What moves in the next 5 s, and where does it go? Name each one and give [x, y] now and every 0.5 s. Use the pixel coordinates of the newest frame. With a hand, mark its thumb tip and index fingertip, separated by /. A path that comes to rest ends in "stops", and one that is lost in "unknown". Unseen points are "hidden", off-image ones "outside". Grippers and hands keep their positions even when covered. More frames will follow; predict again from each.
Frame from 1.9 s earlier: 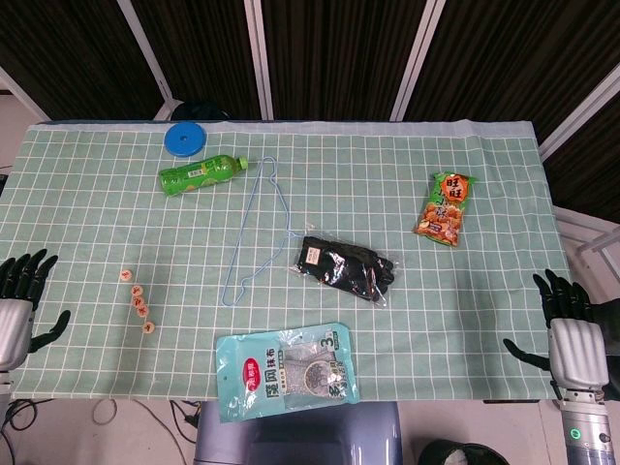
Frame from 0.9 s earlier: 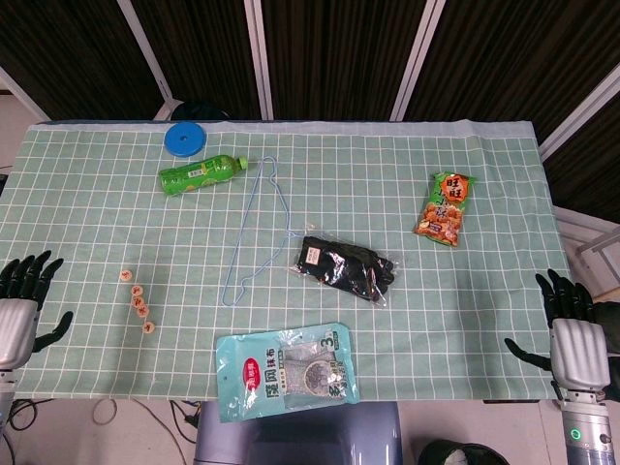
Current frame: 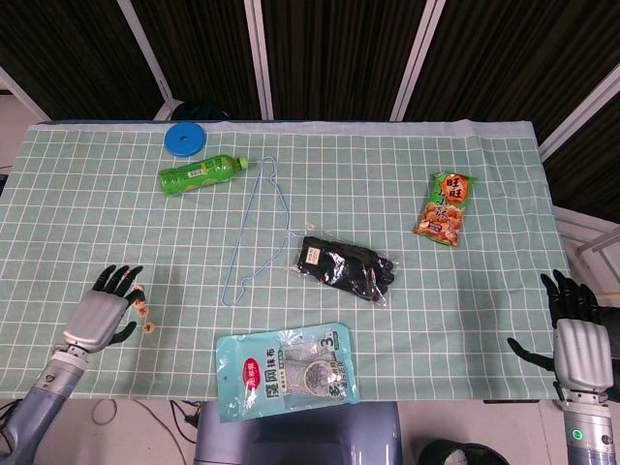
round wooden Chinese chess piece: [142, 311] [142, 311] [142, 311] [142, 311] [142, 311] [143, 311] [144, 310] [144, 310] [144, 309] [141, 313] [137, 326]
left robot hand: [135, 323]/[144, 297] [136, 321]/[142, 300] [135, 319]/[141, 299] [141, 320]/[147, 301] [141, 319]/[146, 303] [141, 318]/[146, 303] [143, 316]/[148, 302] [143, 316]/[148, 303] [143, 315]/[147, 302] [141, 320]/[146, 307] [135, 332]/[141, 319]

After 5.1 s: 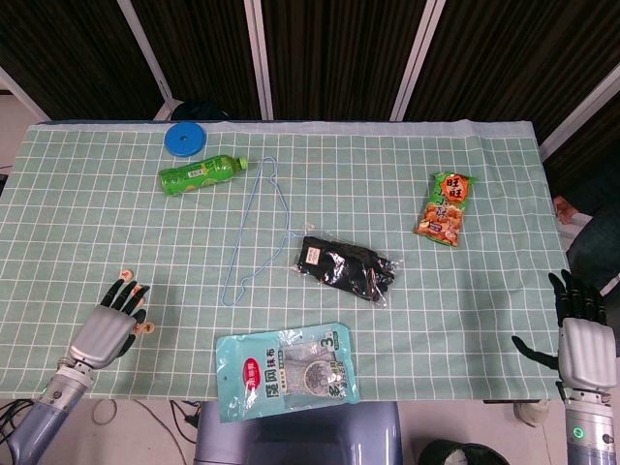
left robot hand: [134, 335]/[140, 322] [142, 332]/[148, 320] [145, 332]/[151, 320] [145, 332]/[151, 320] [144, 333]/[150, 319] [142, 332]/[151, 314] [136, 325]/[148, 298] [129, 313]/[142, 283] [132, 308]/[143, 284] [136, 309]/[144, 291] [132, 309]/[138, 295]

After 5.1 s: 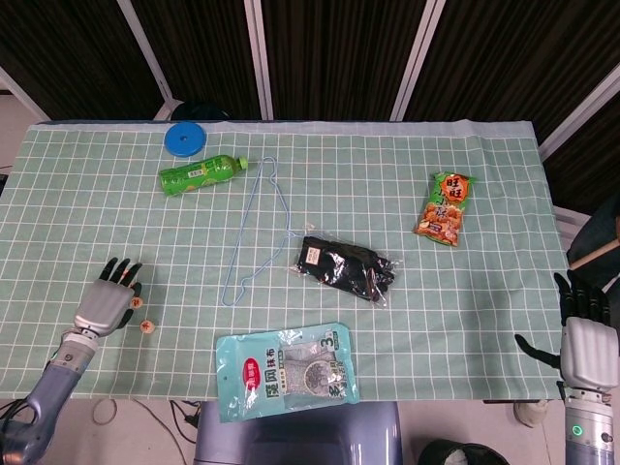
round wooden Chinese chess piece: [137, 302] [137, 302] [137, 303] [139, 306] [141, 313] [141, 326] [145, 325] stops
left robot hand: [132, 309]/[137, 295] [134, 310]/[139, 295] [135, 310]/[139, 296] [138, 313]/[143, 299] [140, 319]/[146, 306] [138, 332]/[144, 319] [141, 331]/[148, 319] [141, 331]/[148, 319] [143, 331]/[151, 318] [141, 330]/[154, 308] [125, 315]/[137, 292]

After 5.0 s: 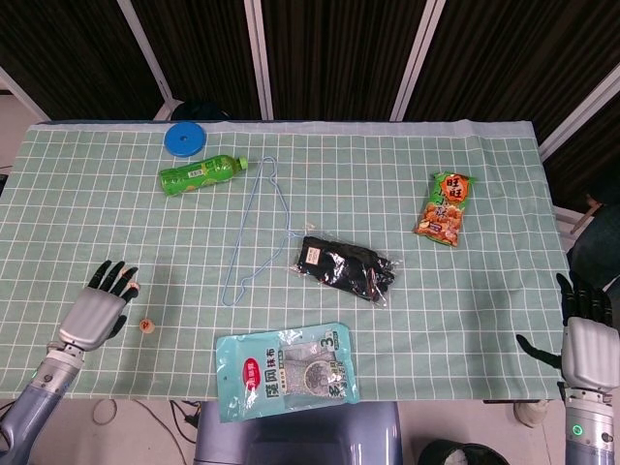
round wooden Chinese chess piece: [134, 288] [134, 288] [134, 288] [133, 288] [131, 291] [130, 291] [133, 292] [144, 305] [145, 321] stops
left robot hand: [125, 316]/[137, 293] [130, 299]/[138, 278] [133, 296]/[140, 276] [130, 297]/[137, 281] [129, 297]/[134, 284] [128, 297]/[133, 286] [131, 298]/[136, 286] [143, 312]/[149, 298] [142, 327]/[149, 314] stops

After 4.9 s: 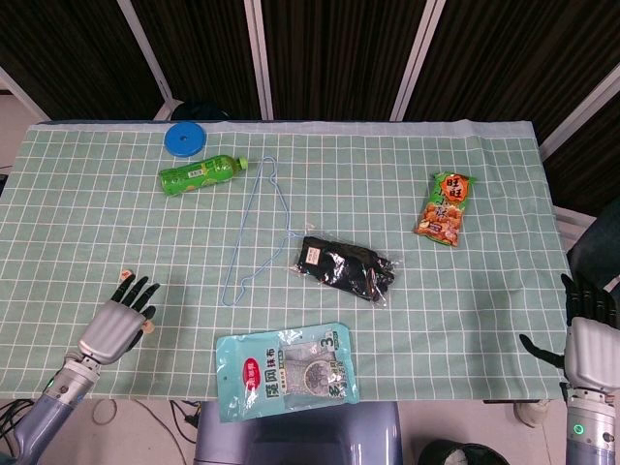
round wooden Chinese chess piece: [126, 275] [126, 275] [126, 275] [126, 275] [126, 275] [126, 275] [126, 275] [125, 276] [125, 276] [127, 282] [129, 303]
left robot hand: [142, 330]/[149, 318] [140, 330]/[148, 316] [127, 314]/[138, 294] [117, 282]/[123, 264] [117, 280]/[122, 263] [126, 282]/[131, 266] [126, 283]/[130, 269] [123, 283]/[127, 270] [124, 282]/[127, 270] [125, 289]/[130, 275] [126, 309]/[132, 295]

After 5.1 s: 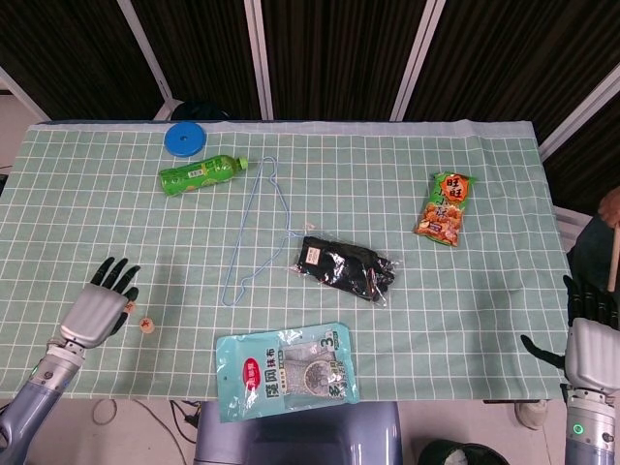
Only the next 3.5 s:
round wooden Chinese chess piece: [129, 307] [141, 319] stops
left robot hand: [126, 313]/[133, 299] [136, 325]/[144, 311] [141, 328]/[148, 316] [140, 328]/[147, 316] [140, 328]/[148, 315] [135, 327]/[146, 308] [108, 320]/[123, 278] [65, 314]/[62, 261]

